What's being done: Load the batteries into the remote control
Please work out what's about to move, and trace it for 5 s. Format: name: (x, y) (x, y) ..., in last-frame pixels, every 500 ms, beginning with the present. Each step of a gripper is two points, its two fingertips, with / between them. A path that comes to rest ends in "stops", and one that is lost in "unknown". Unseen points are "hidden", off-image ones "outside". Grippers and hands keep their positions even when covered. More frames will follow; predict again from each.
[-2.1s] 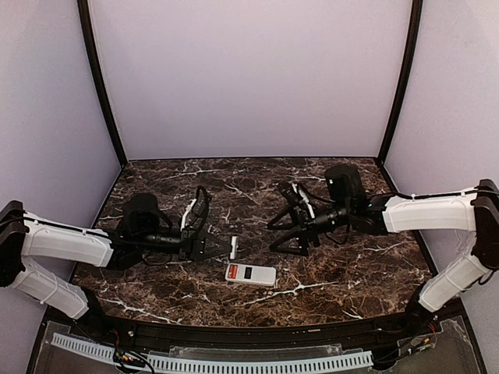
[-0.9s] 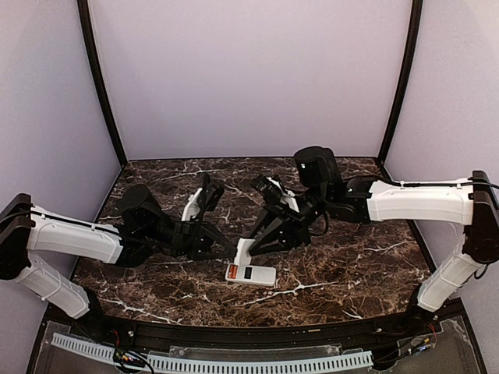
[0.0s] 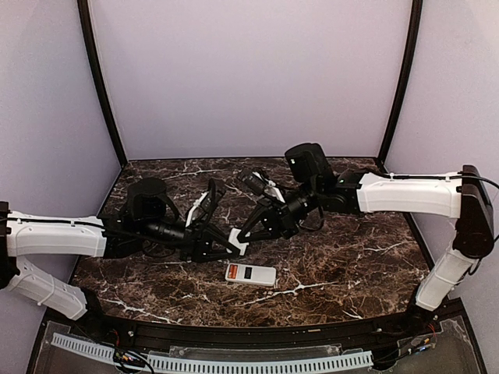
white battery cover: (239, 242) (238, 237) (236, 232) (233, 227) (233, 231) (233, 231) (233, 229) (234, 228) (233, 233) (232, 249) (231, 263)
robot's left gripper: (240, 250)/(239, 253) (239, 246)/(238, 247) (236, 241)/(236, 242) (234, 239)/(234, 239) (234, 242)/(234, 243) (234, 242)/(234, 243) (234, 242)/(234, 243) (236, 241)/(235, 242) (236, 236)/(236, 236) (233, 246)/(233, 246) (231, 276)/(232, 275)
robot's right gripper: (239, 239)/(239, 239) (246, 237)/(242, 233) (247, 236)/(246, 236) (254, 238)/(248, 233) (247, 231)/(244, 229) (245, 232)/(243, 230) (244, 232)/(244, 231) (244, 232)/(244, 231) (249, 235)/(244, 229) (266, 240)/(264, 227) (267, 275)/(272, 255)

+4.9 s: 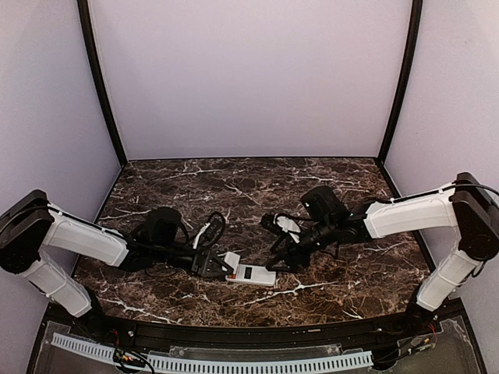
robot's left gripper: (231, 271)/(232, 271) (229, 276)/(230, 276) (231, 275)/(232, 275) (232, 277)/(233, 277) (233, 277)/(234, 277) (232, 276)/(233, 276) (232, 276)/(233, 275) (229, 273)/(233, 272) (226, 273)/(232, 272) (222, 273)/(230, 272) (215, 276)/(224, 275)
robot's right gripper: (267, 268)/(272, 252) (264, 287)/(269, 263) (261, 286)/(266, 262) (259, 285)/(263, 263) (258, 284)/(262, 264) (257, 285)/(260, 266) (255, 287)/(258, 268) stops

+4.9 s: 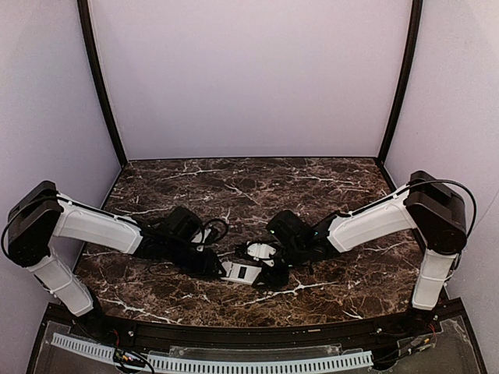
robot's left gripper: (217, 275)/(225, 274) (215, 274)/(224, 274) (218, 272)/(226, 272) (220, 271)/(224, 271) (223, 268)/(226, 268) (217, 271)/(225, 270) (222, 273)/(226, 272) (223, 266)/(225, 266) (224, 262)/(225, 262) (225, 270)/(226, 270) (229, 264)/(230, 264)

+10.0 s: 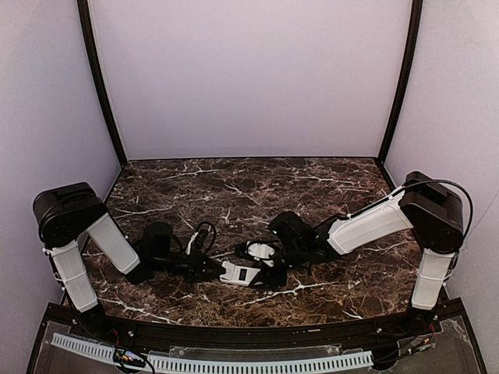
white battery cover: (227, 271) (227, 271) (224, 272) (224, 271) (226, 270) (225, 271) (225, 273) (224, 274) (225, 273) (227, 270) (232, 261)
robot's left gripper: (224, 272)/(224, 272) (223, 273)/(224, 272) (217, 276)/(221, 275) (219, 274)/(221, 273) (221, 273)/(223, 272) (221, 276)/(223, 275) (222, 277)/(223, 276) (220, 276)/(221, 275) (223, 271)/(224, 271) (228, 273)/(229, 272) (233, 261)/(233, 261)
robot's right gripper: (251, 286)/(254, 271) (251, 286)/(254, 271) (251, 286)/(254, 271) (251, 286)/(254, 271) (251, 286)/(254, 271) (251, 290)/(254, 268) (253, 291)/(258, 263) (252, 288)/(255, 263) (251, 287)/(254, 268) (263, 287)/(270, 255) (246, 274)/(247, 239)

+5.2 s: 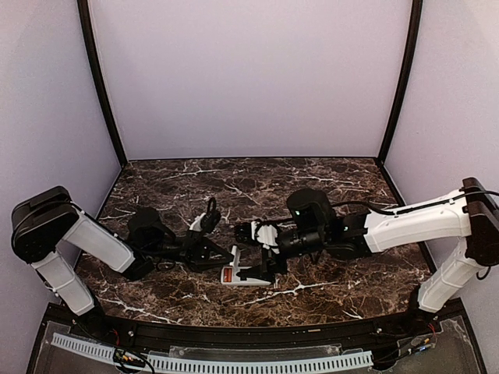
white battery cover: (235, 257) (234, 257) (234, 258) (237, 260) (241, 263) (239, 262) (238, 262) (239, 263) (230, 267) (225, 272) (221, 276)
robot's left gripper: (233, 260)/(233, 260) (231, 256)/(231, 256) (231, 258)/(231, 257) (221, 250)/(220, 248) (220, 265)/(224, 265) (226, 267)/(230, 267) (232, 264)/(235, 263) (236, 265)/(238, 264) (228, 269)/(229, 268) (221, 277)/(222, 276) (220, 271)/(221, 270)
robot's right gripper: (238, 275)/(237, 241) (233, 274)/(233, 248) (233, 270)/(233, 251) (240, 273)/(241, 255) (240, 273)/(241, 256) (238, 275)/(239, 258) (238, 276)/(239, 260) (241, 277)/(242, 260) (247, 281)/(251, 248) (249, 283)/(250, 252) (247, 287)/(247, 260)

